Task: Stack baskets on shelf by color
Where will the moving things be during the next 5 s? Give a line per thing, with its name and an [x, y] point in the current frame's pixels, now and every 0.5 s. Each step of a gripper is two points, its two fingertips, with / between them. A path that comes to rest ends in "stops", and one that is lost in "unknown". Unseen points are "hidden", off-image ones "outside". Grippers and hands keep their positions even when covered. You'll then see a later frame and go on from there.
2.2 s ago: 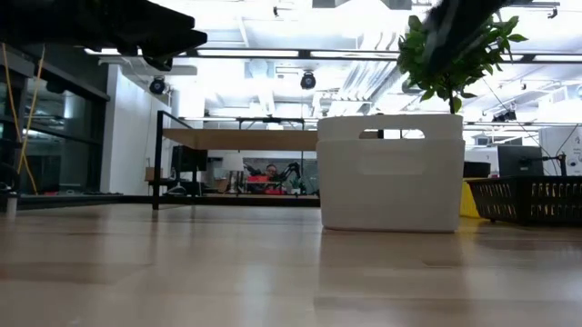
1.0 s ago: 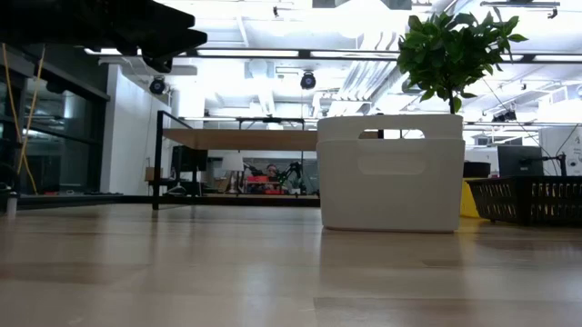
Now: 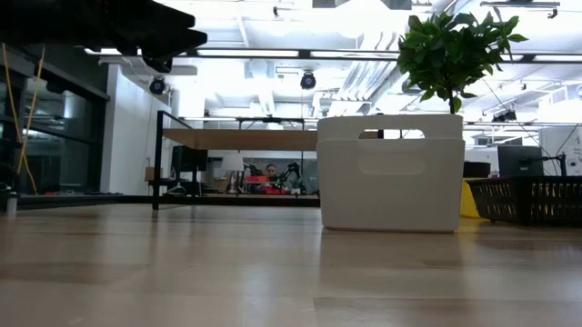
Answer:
white plastic basket: hidden [514, 2] [432, 12] [376, 66] [386, 108] [396, 114] [402, 118] stops
pair of nested white baskets: [391, 174] [391, 174] [391, 174] [391, 174] [407, 174] [417, 174] stops
robot's right gripper: outside outside [406, 8]/[406, 8] [393, 78]/[393, 78] [414, 102]/[414, 102] [426, 101]/[426, 101] [429, 92]/[438, 98] [450, 6]/[447, 31] [464, 62]/[439, 71] [439, 33]/[418, 42] [467, 82]/[445, 84]

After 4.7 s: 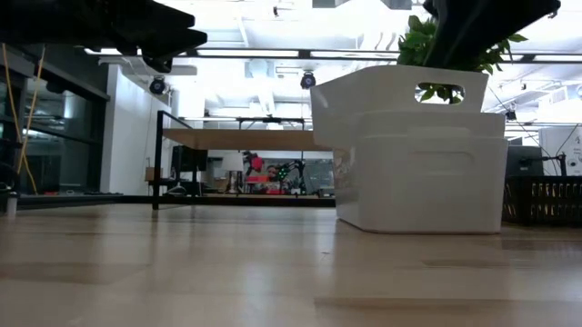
white plastic basket: [401, 121] [401, 121] [401, 121] [402, 119] [400, 59] [420, 56] [427, 81] [430, 88] [433, 94] [436, 105] [438, 121]
pair of nested white baskets: [421, 174] [421, 174] [421, 174] [421, 174] [421, 174] [421, 174] [422, 173] [429, 173] [436, 172] stops
robot's right gripper: [449, 67]/[430, 70] [470, 85]/[448, 87] [473, 100]/[453, 100] [471, 103]/[456, 103] [445, 38]/[444, 39] [506, 27]/[506, 27] [479, 48]/[479, 48] [505, 45]/[505, 45] [494, 48]/[492, 49] [492, 45]/[471, 58] [518, 50]/[491, 64]

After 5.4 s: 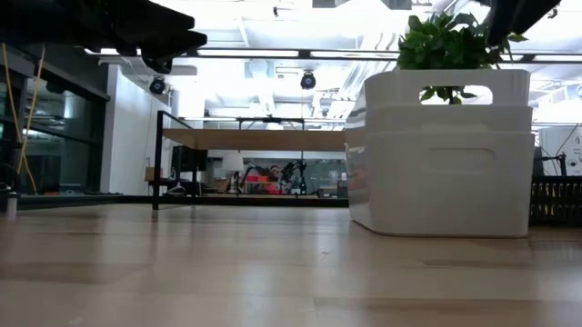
black slotted basket: [535, 200] [535, 200] [535, 200] [535, 200] [535, 200] [535, 200] [535, 200] [535, 200] [535, 197] [532, 130] [496, 29]
robot's right gripper: [515, 31]/[493, 43] [537, 98]/[520, 98] [507, 109]/[504, 116] [537, 125]/[534, 137] [540, 134]/[538, 145] [551, 146]/[547, 156] [569, 143]/[558, 154] [571, 186]/[553, 184] outside/[580, 199] [547, 114]/[546, 114] outside

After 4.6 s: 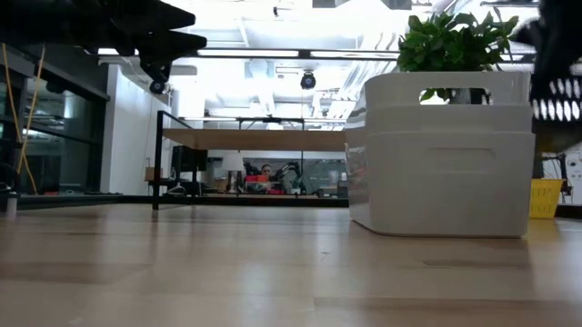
black slotted basket: [531, 114] [496, 29] hidden hidden hidden hidden hidden [577, 62] [578, 60] [580, 56] [580, 55]
robot's right gripper: [537, 86]/[537, 86] outside outside outside outside outside outside outside outside outside outside

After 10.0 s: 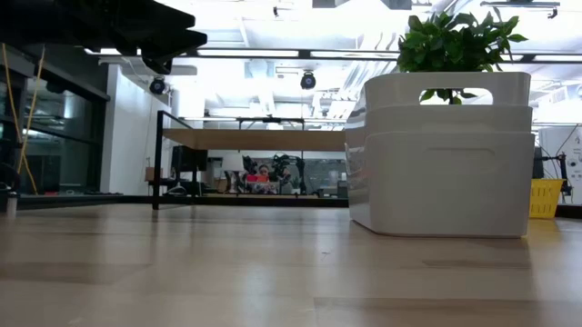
black slotted basket: hidden [576, 192] [570, 177] [575, 185] [575, 185] [575, 185] [575, 185] [575, 185] [569, 189] [562, 191] [560, 191]
black slotted basket: hidden hidden [572, 188] [576, 197] [576, 197] [576, 197] [576, 197] [576, 197] [570, 202] [563, 206] [561, 206]
yellow slotted basket: [509, 198] [509, 198] [509, 198] [509, 198] [509, 198] [509, 198] [509, 198] [509, 198] [509, 198] hidden [471, 24]

